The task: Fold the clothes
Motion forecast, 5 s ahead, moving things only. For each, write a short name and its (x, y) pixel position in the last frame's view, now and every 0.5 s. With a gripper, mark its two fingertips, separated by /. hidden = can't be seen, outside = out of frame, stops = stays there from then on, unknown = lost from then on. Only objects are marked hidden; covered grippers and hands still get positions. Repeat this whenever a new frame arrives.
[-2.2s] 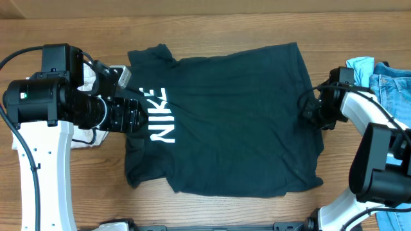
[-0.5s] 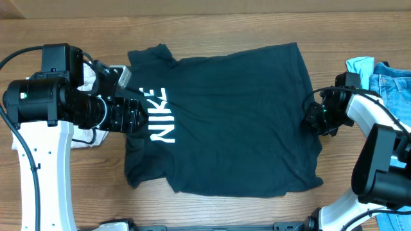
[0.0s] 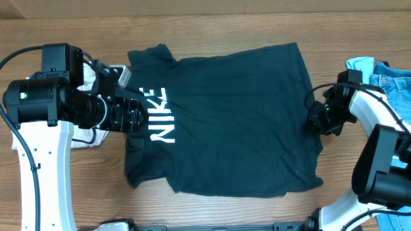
robot's left gripper: (122, 117)/(147, 118) (122, 116)/(148, 118) (121, 115)/(148, 117) (120, 114)/(149, 116) (120, 108)/(149, 111) (120, 108)/(149, 111) (120, 108)/(149, 111) (119, 108)/(149, 111) (120, 111)/(149, 113) stops
robot's right gripper: (306, 126)/(311, 129) (316, 129)/(316, 129) (328, 124)/(328, 124) (326, 104)/(334, 110) (313, 77)/(321, 81) (305, 80)/(312, 85) (311, 79)/(313, 81) (318, 76)/(325, 81) (305, 81)/(310, 84) (308, 85)/(311, 86) (318, 76)/(318, 76)

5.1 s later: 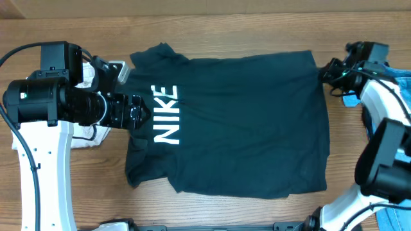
dark Nike T-shirt: (227, 123) (226, 123) (226, 123) (226, 123) (224, 123) (221, 124) (220, 124) stops
robot's left gripper: (120, 111)/(149, 114) (119, 115)/(148, 117) (99, 143)/(133, 129) (136, 190)/(156, 170) (143, 185)/(143, 184) (104, 171)/(118, 160) (130, 191)/(141, 179) (130, 194)/(138, 185) (124, 185)/(124, 185) (108, 142)/(108, 142) (102, 152)/(120, 138)
robot's right gripper: (322, 72)/(322, 72) (327, 80)/(334, 85) (324, 83)/(339, 94) (317, 99)/(332, 111) (318, 100)/(334, 113) (310, 116)/(325, 129) stops

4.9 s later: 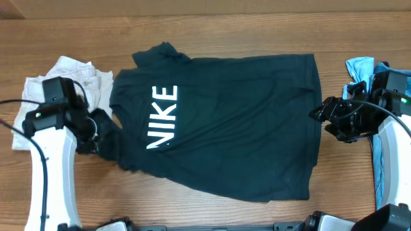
dark Nike T-shirt: (217, 124) (218, 124) (218, 124) (218, 124) (218, 123) (218, 120) (218, 120) (217, 119) (215, 114) (213, 103) (211, 108)
robot's left gripper: (100, 139)/(114, 128) (116, 175)/(130, 162) (110, 170)/(120, 158) (116, 160)/(116, 160) (108, 136)/(108, 136) (105, 135)/(105, 135) (105, 135)/(105, 135) (105, 134)/(105, 134) (104, 131)/(104, 131) (90, 114)/(90, 114) (91, 116)/(91, 116)
robot's right gripper: (310, 115)/(325, 127) (310, 115)/(325, 127) (310, 113)/(326, 126) (310, 112)/(326, 125) (311, 122)/(327, 135) (293, 162)/(307, 177) (284, 178)/(297, 196) (285, 186)/(290, 193) (306, 156)/(306, 156) (323, 136)/(328, 142) (300, 149)/(313, 164)

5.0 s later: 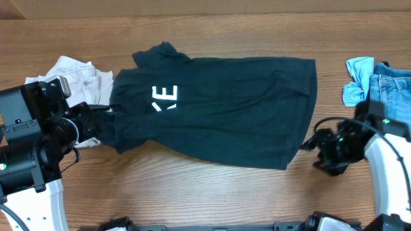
robot's left gripper: (91, 116)/(91, 116) (91, 117)/(91, 117) (91, 119)/(91, 119) (90, 115)/(90, 115) (94, 110)/(94, 110) (94, 108)/(94, 108) (94, 108)/(94, 108) (94, 109)/(94, 109) (95, 110)/(95, 109) (95, 116)/(95, 116) (89, 131)/(90, 131)
robot's right gripper: (300, 149)/(313, 164) (274, 165)/(281, 173) (296, 154)/(297, 154) (302, 129)/(302, 129) (284, 115)/(288, 119) (285, 118)/(295, 124) (280, 117)/(287, 122) (282, 125)/(282, 125) (319, 127)/(319, 127) (326, 133)/(326, 133) (323, 150)/(324, 150)

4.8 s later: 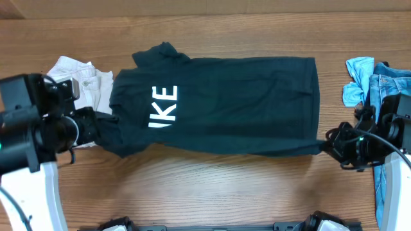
dark Nike T-shirt: (212, 107) (214, 110) (210, 106) (212, 108) (213, 108) (213, 108) (213, 108) (218, 114) stops
robot's left gripper: (94, 124)/(94, 124) (87, 140)/(88, 140) (98, 109)/(98, 109) (123, 92)/(123, 92) (101, 120)/(124, 115) (118, 153)/(132, 146) (124, 150)/(125, 150) (114, 153)/(114, 153) (96, 129)/(114, 120) (131, 84)/(151, 82) (151, 48)/(169, 42)
robot's right gripper: (321, 147)/(321, 147) (330, 155)/(330, 156) (325, 137)/(325, 137) (330, 115)/(331, 116) (313, 137)/(323, 147) (300, 153)/(308, 164) (303, 163)/(303, 163) (331, 161)/(331, 161) (312, 145)/(324, 156) (306, 98)/(313, 105) (316, 65)/(324, 75)

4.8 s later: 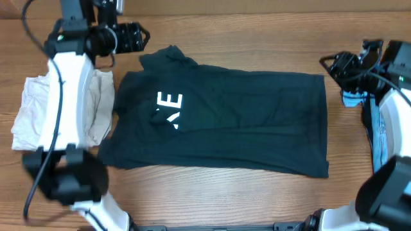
dark Nike T-shirt: (216, 117) (216, 117) (216, 117) (216, 117) (217, 118) (217, 124) (215, 134) stops
robot's left gripper: (129, 38)/(149, 36) (171, 56)/(186, 49) (175, 52)/(175, 52) (169, 54)/(169, 54) (159, 62)/(159, 62) (151, 64)/(151, 64) (152, 110)/(152, 110) (134, 128)/(147, 128) (111, 110)/(132, 103) (131, 102)/(144, 97) (148, 102)/(148, 101)
robot's right gripper: (320, 61)/(329, 71) (313, 73)/(321, 83) (324, 65)/(335, 74) (315, 70)/(325, 79) (317, 83)/(318, 83) (331, 83)/(331, 83) (322, 122)/(322, 122) (327, 132)/(341, 142) (284, 115)/(297, 122) stops

